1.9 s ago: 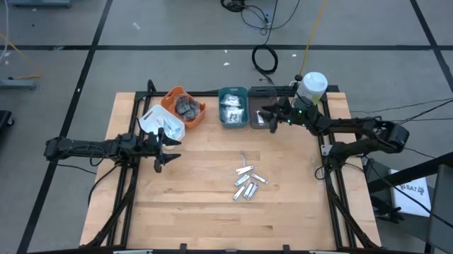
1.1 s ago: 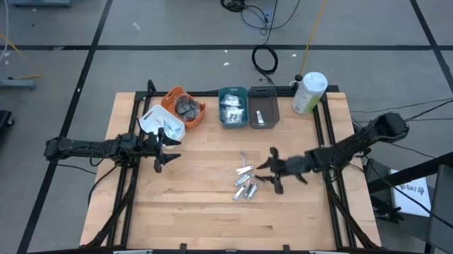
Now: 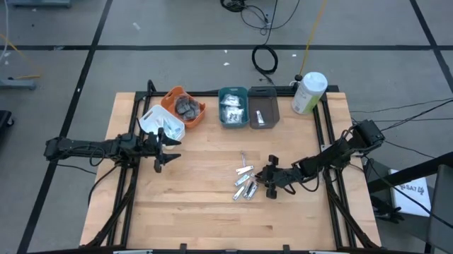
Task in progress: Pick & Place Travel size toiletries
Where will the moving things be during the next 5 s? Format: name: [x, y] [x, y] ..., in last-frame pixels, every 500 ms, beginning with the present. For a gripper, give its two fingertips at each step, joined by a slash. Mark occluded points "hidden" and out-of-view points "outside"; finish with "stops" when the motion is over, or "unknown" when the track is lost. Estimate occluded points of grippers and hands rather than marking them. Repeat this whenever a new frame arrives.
silver nail clipper: [259, 179] [258, 178] [261, 174] [267, 169] [272, 161] [275, 141] [273, 126] [269, 119] [265, 111] [263, 112] [256, 118]
robot's right gripper: [258, 180]/[258, 175] [258, 179]/[258, 176] [259, 175]/[259, 173] [266, 171]/[266, 169] [272, 167]/[272, 165] [270, 140]/[271, 138] [272, 127]/[273, 126] [263, 111]/[264, 110] [262, 112]/[263, 111] [261, 111]/[263, 109] [253, 112]/[256, 108]

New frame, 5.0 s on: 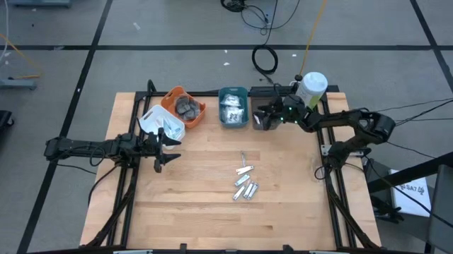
slim silver nail clipper: [243, 159] [243, 159] [243, 159] [245, 159] [248, 159] [251, 159] hidden hidden [253, 159] [252, 156] [258, 150]
robot's right gripper: [253, 112]/[256, 108] [248, 149]/[247, 142] [246, 165]/[247, 158] [241, 159]/[244, 153] [247, 161]/[250, 155] [250, 159]/[252, 152] [253, 158]/[256, 152] [253, 159]/[255, 154] [252, 160]/[252, 159] [250, 157]/[250, 156] [256, 151]/[256, 150]

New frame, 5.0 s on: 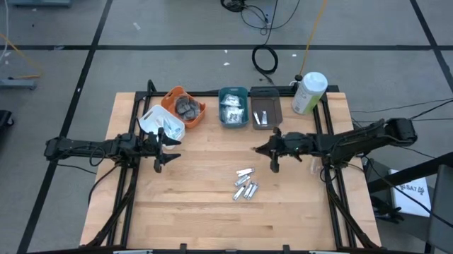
slim silver nail clipper: [258, 150] [262, 134] [266, 119] [270, 108] [269, 109] [268, 111] [265, 124] stops
robot's right gripper: [256, 151]/[256, 150] [265, 112]/[266, 112] [268, 108]/[268, 108] [266, 108]/[269, 106] [266, 109]/[269, 106] [265, 109]/[270, 105] [263, 112]/[268, 107] [260, 115]/[264, 110] [251, 161]/[250, 152] [251, 175]/[251, 167] [250, 174]/[249, 167]

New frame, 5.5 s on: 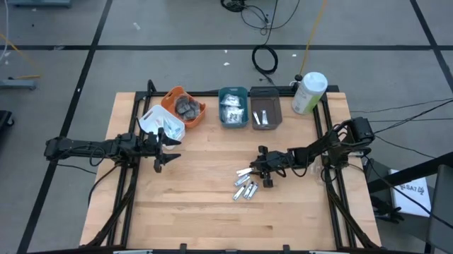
silver nail clipper: [246, 171] [245, 171] [243, 170] [242, 166] [245, 156] [252, 138] [262, 114] [265, 109] [261, 114] stops
robot's right gripper: [249, 174]/[249, 168] [249, 172]/[249, 170] [247, 171]/[247, 169] [246, 167]/[246, 165] [250, 161]/[250, 159] [254, 134]/[254, 131] [267, 110]/[268, 109] [268, 110]/[270, 109] [266, 112]/[271, 107] [254, 125]/[257, 118] [255, 172]/[253, 164]

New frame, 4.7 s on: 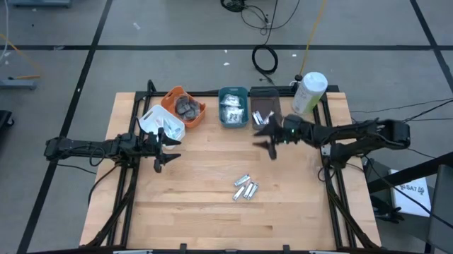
silver nail clipper: [252, 191] [252, 191] [252, 191] [253, 193] [253, 194] [252, 194] [253, 193] [252, 191] [250, 177] [250, 145] [260, 114]
robot's right gripper: [252, 143]/[252, 136] [258, 180]/[255, 172] [256, 191]/[253, 183] [257, 197]/[254, 189] [258, 196]/[256, 192] [257, 195]/[256, 193] [256, 193]/[255, 192] [256, 192]/[255, 190] [252, 181]/[251, 179] [249, 147]/[249, 145] [261, 111]/[262, 110]

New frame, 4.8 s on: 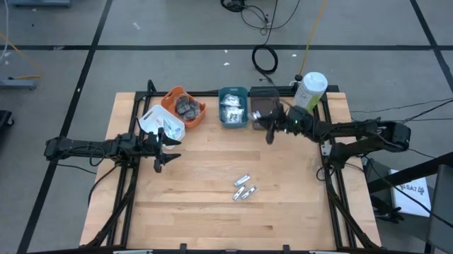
silver nail clipper: [255, 119] [268, 106] [267, 109] [263, 117] stops
robot's right gripper: [255, 121]/[255, 120] [267, 108]/[268, 107] [267, 108]/[270, 105] [266, 109]/[269, 105] [254, 128]/[256, 123] [253, 168]/[251, 162] [256, 197]/[253, 191] [249, 201]/[245, 191] [251, 198]/[248, 191] stops

